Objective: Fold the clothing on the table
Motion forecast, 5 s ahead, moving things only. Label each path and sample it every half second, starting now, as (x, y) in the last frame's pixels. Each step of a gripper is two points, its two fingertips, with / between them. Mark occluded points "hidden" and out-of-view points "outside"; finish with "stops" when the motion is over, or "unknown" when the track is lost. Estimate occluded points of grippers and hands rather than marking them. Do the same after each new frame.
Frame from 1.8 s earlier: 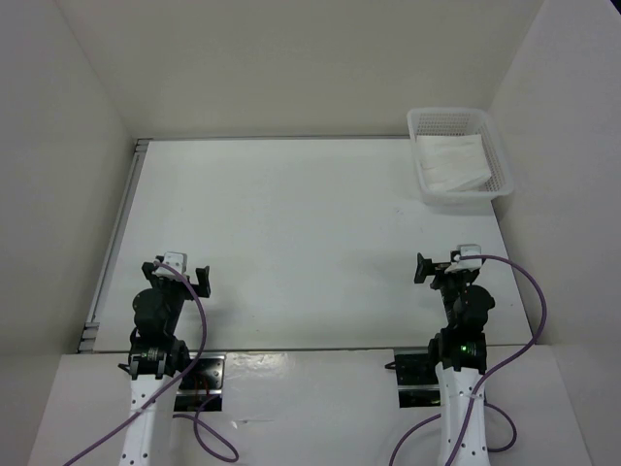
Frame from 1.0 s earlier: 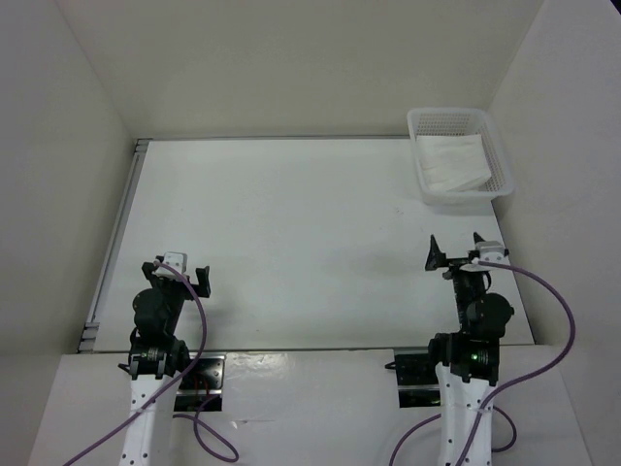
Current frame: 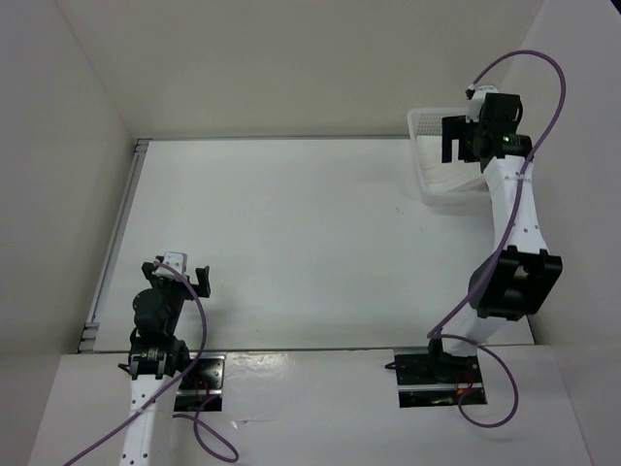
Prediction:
white pleated skirt: (453, 163) (453, 163) (453, 163) (453, 161) (439, 132) (375, 136) (311, 233) stops
robot's left gripper: (173, 262)/(207, 265) (173, 262)/(207, 265) (173, 262)/(207, 265) (173, 262)/(207, 265) (173, 262)/(207, 265) (173, 262)/(207, 265) (173, 262)/(207, 265) (153, 228)/(192, 234) (128, 190)/(168, 190) (138, 237)/(173, 232) (137, 244)/(171, 238)
robot's right gripper: (447, 154)/(483, 151) (438, 160)/(469, 158) (435, 169)/(464, 168) (450, 174)/(450, 174) (461, 119)/(461, 119) (377, 88)/(407, 65) (375, 178)/(401, 164) (379, 191)/(406, 177) (376, 197)/(402, 183) (289, 233)/(305, 206) (285, 252)/(299, 227)

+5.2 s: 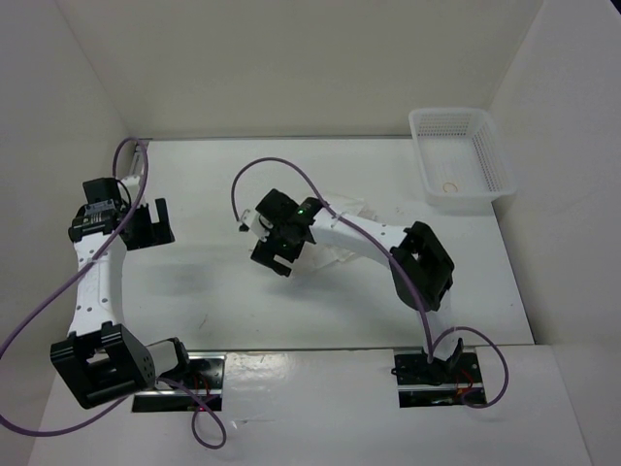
white pleated skirt: (311, 233) (311, 233) (311, 233) (311, 233) (311, 233) (311, 233) (314, 231) (339, 210) (337, 224) stops
robot's left gripper: (138, 244)/(172, 237) (137, 243)/(171, 236) (140, 242)/(174, 236) (146, 243)/(179, 237) (146, 242)/(178, 237) (145, 242)/(178, 237) (145, 242)/(178, 237) (170, 240)/(198, 241) (227, 237)/(249, 246) (265, 229)/(284, 244) (274, 240)/(276, 242)
robot's right gripper: (280, 272)/(292, 245) (286, 273)/(295, 253) (297, 242)/(297, 242) (301, 211)/(322, 185) (292, 270)/(305, 243) (291, 275)/(304, 251) (303, 250)/(303, 250) (374, 138)/(407, 123) (394, 172)/(425, 158) (436, 179)/(472, 170) (435, 187)/(471, 179)

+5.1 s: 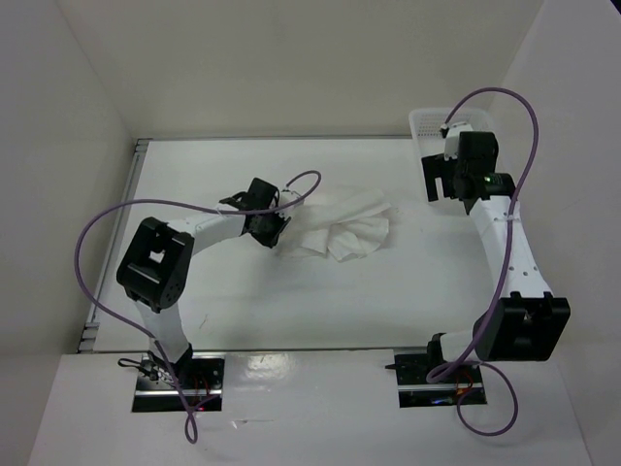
white pleated skirt: (337, 224) (321, 233) (306, 243) (291, 252) (280, 258) (279, 258) (279, 258) (282, 256) (311, 219) (326, 220) (332, 220)
robot's left gripper: (276, 243)/(276, 243) (334, 134)/(334, 134) (222, 183)/(222, 183) (220, 248)/(226, 252) (163, 228)/(195, 237) (116, 240)/(154, 233) (115, 242)/(152, 234) (118, 241)/(155, 233) (122, 240)/(158, 233) (136, 238)/(169, 234) (142, 239)/(173, 236)
robot's right gripper: (435, 189)/(471, 182) (437, 196)/(474, 191) (426, 196)/(459, 190) (391, 195)/(419, 184) (307, 216)/(326, 194) (268, 243)/(278, 216) (268, 265)/(269, 237) (269, 265)/(274, 237) (299, 225)/(318, 205) (318, 223)/(342, 206) (334, 191)/(360, 167)

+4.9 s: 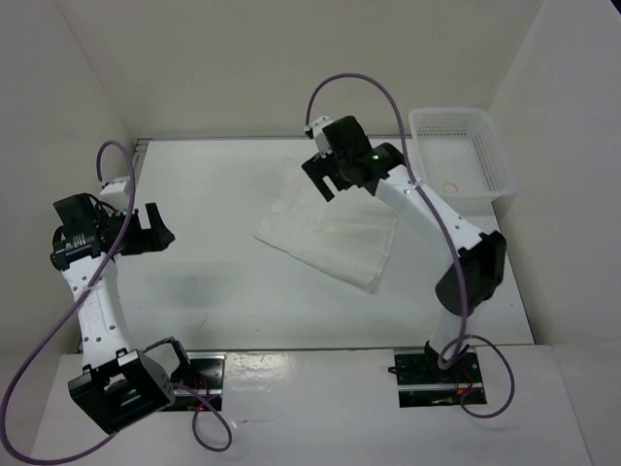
white pleated skirt: (332, 220) (332, 220) (332, 220) (329, 219) (314, 225) (312, 226) (312, 226) (312, 224) (294, 232) (282, 242) (278, 247)
robot's left gripper: (141, 239)/(173, 236) (144, 240)/(175, 236) (142, 238)/(174, 235) (141, 237)/(173, 235) (138, 237)/(171, 235) (135, 236)/(170, 235) (135, 236)/(169, 234) (134, 236)/(169, 234) (133, 236)/(168, 235) (136, 237)/(170, 235) (160, 221)/(185, 217)
robot's right gripper: (326, 190)/(353, 168) (358, 261)/(369, 232) (365, 278)/(371, 248) (355, 297)/(358, 269) (297, 307)/(299, 285) (263, 293)/(266, 271) (320, 300)/(326, 271) (316, 304)/(321, 276) (273, 309)/(276, 288) (246, 312)/(248, 290) (315, 205)/(334, 185)

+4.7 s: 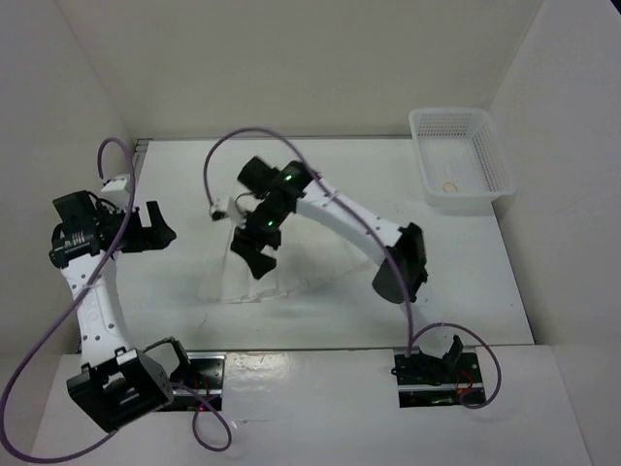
white pleated skirt: (278, 247) (278, 247) (278, 247) (277, 247) (277, 248) (282, 252) (289, 257) (296, 262) (303, 266) stops
robot's left gripper: (143, 236)/(175, 233) (180, 216)/(203, 213) (146, 197)/(175, 191) (130, 224)/(162, 215) (129, 230)/(161, 221) (129, 230)/(161, 223) (145, 233)/(176, 229) (204, 209)/(219, 207) (246, 212)/(255, 212) (245, 210)/(254, 211) (259, 214)/(260, 214)
robot's right gripper: (256, 277)/(258, 250) (328, 214)/(350, 198) (278, 189)/(303, 175) (276, 205)/(301, 192) (278, 206)/(303, 194) (291, 214)/(317, 204) (306, 226)/(332, 214) (352, 191)/(378, 180) (364, 212)/(388, 201) stops

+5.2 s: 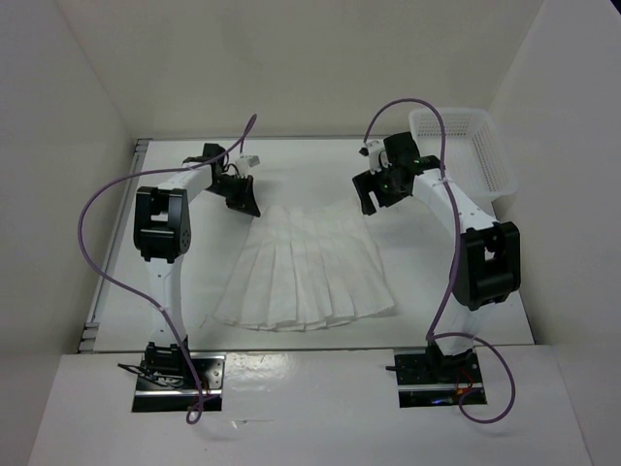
white pleated skirt: (306, 269) (307, 272) (307, 274) (307, 274) (307, 271) (303, 260) (304, 232) (302, 218) (301, 221) (301, 226) (301, 244)
robot's left gripper: (260, 215)/(260, 215) (258, 219)/(258, 219) (258, 221)/(258, 221) (258, 221)/(258, 221) (259, 222)/(259, 222) (257, 216)/(257, 216) (259, 171)/(259, 171) (252, 166)/(252, 166) (246, 169)/(246, 169) (242, 179)/(242, 179) (239, 200)/(239, 200)
robot's right gripper: (363, 212)/(387, 200) (356, 214)/(376, 208) (351, 208)/(368, 204) (349, 206)/(360, 204) (344, 206)/(350, 204) (348, 205)/(348, 205) (355, 162)/(355, 162) (355, 160)/(355, 160) (356, 151)/(356, 151) (357, 164)/(357, 164) (357, 178)/(357, 178)

